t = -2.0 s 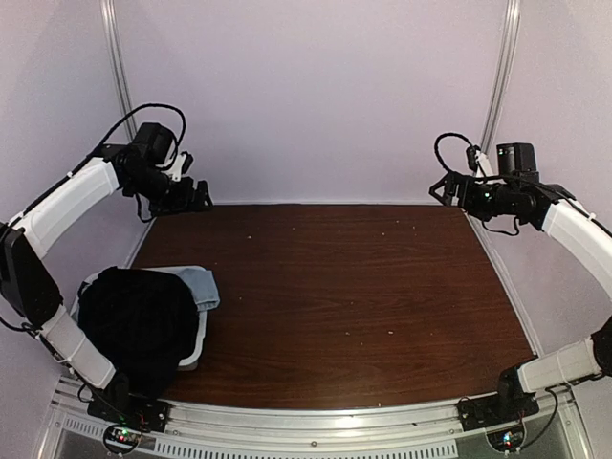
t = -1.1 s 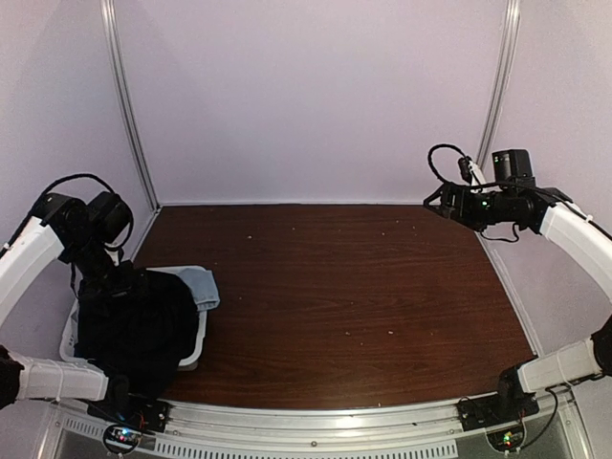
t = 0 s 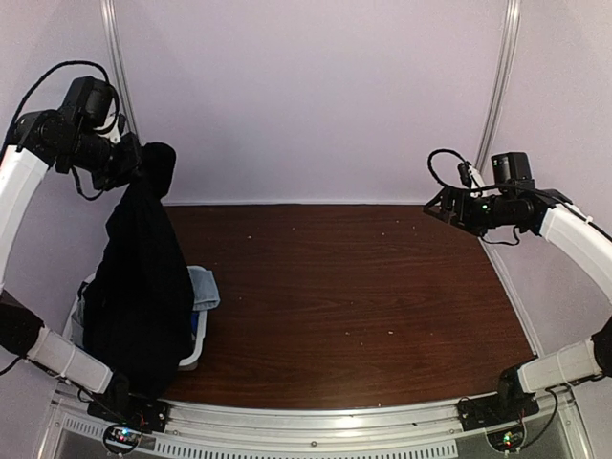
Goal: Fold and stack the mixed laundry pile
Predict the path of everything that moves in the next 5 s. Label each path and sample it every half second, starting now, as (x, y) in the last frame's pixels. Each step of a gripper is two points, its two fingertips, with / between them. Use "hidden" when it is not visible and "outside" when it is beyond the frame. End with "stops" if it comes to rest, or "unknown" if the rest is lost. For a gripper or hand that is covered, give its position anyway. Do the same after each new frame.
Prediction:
black T-shirt: (140, 287) (196, 216) (338, 130) (333, 238) (328, 282) (327, 282) (327, 283) (329, 288) (332, 290) (334, 269) (339, 266)
robot's left gripper: (145, 174)/(147, 173) (239, 63)/(240, 61) (306, 9)/(307, 7) (274, 191)/(279, 188) (252, 227)/(279, 229) (259, 266)/(289, 274) (243, 267)/(268, 274) (236, 235)/(261, 236) (319, 241)/(343, 254) (304, 227)/(305, 227) (251, 264)/(251, 265)
robot's right gripper: (423, 210)/(450, 221) (426, 200)/(452, 212) (430, 193)/(456, 206) (435, 200)/(461, 214) (417, 245)/(441, 255) (400, 251)/(426, 259) (407, 270)/(427, 272) (435, 313)/(436, 314) (437, 304)/(438, 304) (473, 271)/(473, 271) (493, 294)/(493, 294)

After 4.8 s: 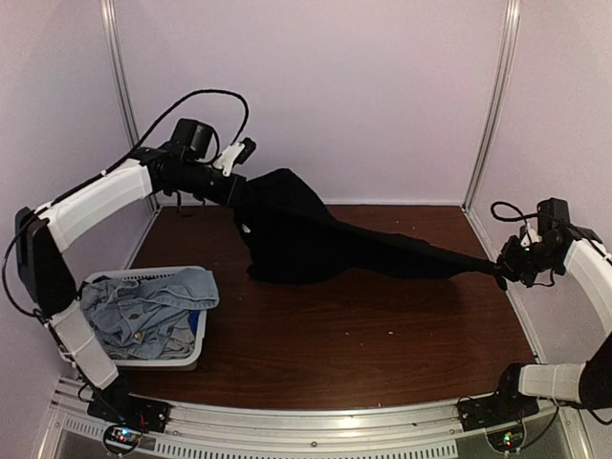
black T-shirt: (330, 239) (354, 308) (356, 310) (356, 310) (358, 316) (358, 319) (358, 320) (358, 320) (359, 319) (364, 314) (355, 265)
robot's left gripper: (257, 200)/(258, 200) (231, 279)/(245, 296) (271, 237)/(291, 246) (273, 257)/(291, 264) (223, 249)/(225, 249) (223, 234)/(248, 236) (219, 245)/(244, 247) (217, 251)/(242, 253) (213, 253)/(239, 253) (234, 252)/(242, 252) (244, 183)/(245, 183)
robot's right gripper: (494, 268)/(494, 268) (479, 311)/(493, 327) (453, 262)/(470, 275) (414, 283)/(428, 290) (423, 319)/(434, 325) (419, 287)/(436, 298) (425, 244)/(443, 251) (425, 253)/(434, 255) (431, 251)/(432, 251) (437, 236)/(437, 236) (457, 180)/(457, 180)

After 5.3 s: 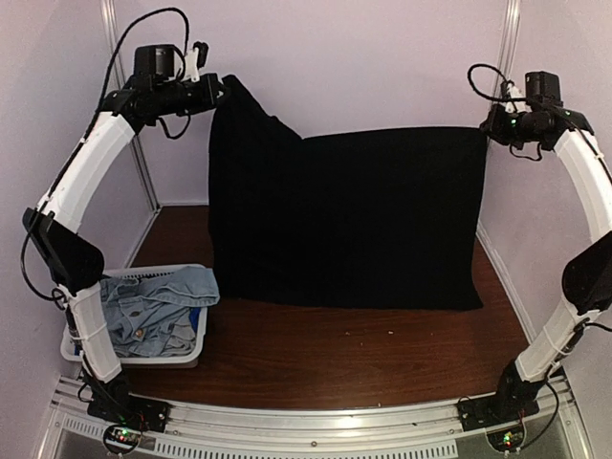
black T-shirt: (339, 212) (363, 154) (353, 166) (379, 257) (360, 296) (356, 296) (356, 296) (353, 294) (347, 288) (342, 284) (342, 284)
robot's left gripper: (231, 95)/(231, 95) (211, 24)/(211, 24) outside (244, 64)/(244, 64) (267, 156)/(273, 155) (232, 165)/(260, 160) (247, 239)/(276, 245) (235, 262)/(262, 269) (222, 234)/(248, 238) (248, 219)/(277, 228) (247, 276)/(272, 286)
robot's right gripper: (480, 128)/(481, 128) (543, 61)/(544, 61) outside (539, 101)/(539, 101) (472, 184)/(479, 185) (458, 181)/(487, 191) (444, 254)/(471, 266) (439, 284)/(465, 298) (418, 278)/(444, 293) (427, 257)/(451, 270) (422, 279)/(446, 290)

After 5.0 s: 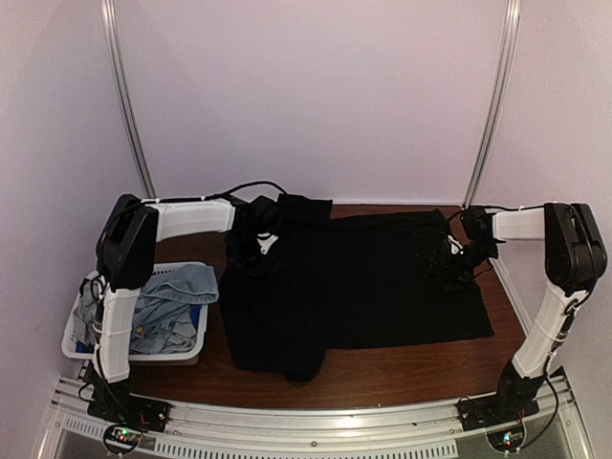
black T-shirt: (342, 284) (350, 270) (348, 269) (348, 269) (348, 269) (348, 269) (348, 269) (348, 269) (348, 269) (347, 270) (344, 275)
white laundry basket: (138, 314) (138, 314) (138, 314) (138, 314) (121, 318) stops
robot's left gripper: (247, 277)/(273, 288) (256, 249)/(282, 256) (250, 242)/(283, 246) (232, 305)/(266, 305) (209, 318)/(239, 315) (230, 318)/(252, 313) (232, 320)/(254, 313) (230, 326)/(251, 319) (233, 326)/(251, 319) (248, 318)/(248, 318) (232, 312)/(232, 312)
robot's right gripper: (422, 279)/(446, 290) (431, 258)/(453, 271) (456, 253)/(480, 268) (466, 283)/(488, 298) (473, 289)/(494, 306) (479, 297)/(497, 311) (486, 310)/(497, 319) (489, 317)/(490, 317) (487, 316)/(487, 316) (487, 308)/(488, 308) (490, 300)/(491, 300)

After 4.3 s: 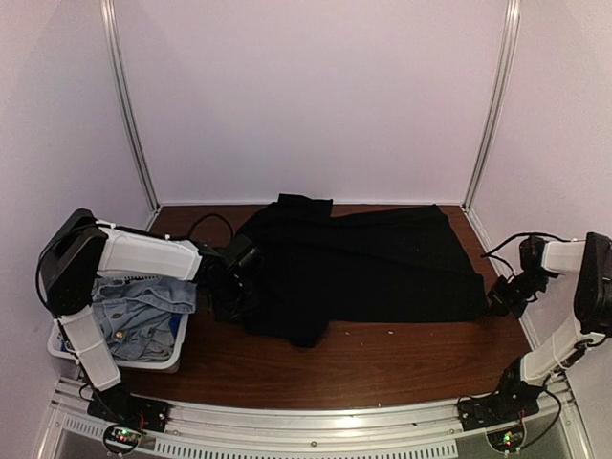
black T-shirt: (348, 269) (345, 273) (343, 278) (341, 280) (341, 280) (340, 279) (337, 277) (337, 269) (337, 266) stops
robot's left gripper: (246, 319)/(252, 317) (241, 306)/(241, 306) (221, 324)/(230, 321) (217, 352)/(239, 346) (230, 345)/(239, 342) (233, 318)/(233, 318) (221, 319)/(221, 319) (224, 299)/(225, 299) (233, 287)/(233, 287) (239, 279)/(239, 279) (239, 273)/(240, 273)
robot's right gripper: (487, 313)/(487, 313) (491, 296)/(491, 296) (489, 311)/(489, 312) (488, 312)/(488, 313) (488, 311)/(488, 311) (492, 305)/(492, 306) (502, 293)/(503, 293) (494, 289)/(494, 289) (484, 280)/(484, 281) (478, 278)/(478, 278) (478, 279)/(478, 279)

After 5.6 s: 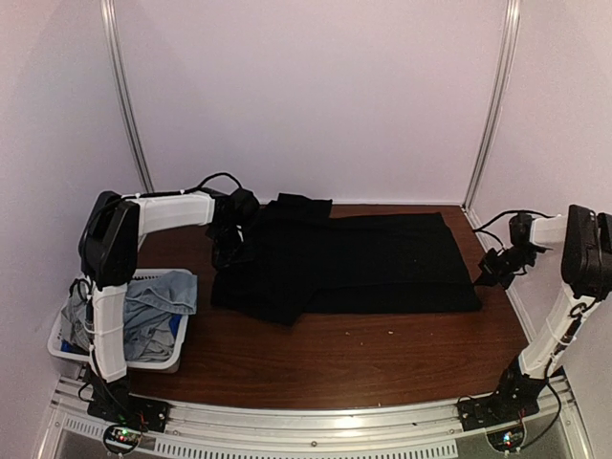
robot's left gripper: (240, 274)/(241, 274) (241, 273)/(241, 273) (237, 276)/(238, 276) (217, 268)/(243, 262) (221, 295)/(236, 293) (219, 299)/(234, 298) (227, 294)/(230, 294) (222, 293)/(233, 292) (217, 291)/(231, 289) (217, 290)/(230, 287) (221, 301)/(232, 299)
robot's right gripper: (476, 282)/(476, 282) (477, 271)/(477, 271) (472, 270)/(472, 270) (466, 246)/(482, 265) (402, 250)/(418, 264) (340, 281)/(356, 291) (335, 279)/(349, 288) (295, 301)/(308, 309) (280, 319)/(293, 326) (295, 318)/(295, 318) (304, 303)/(304, 303)

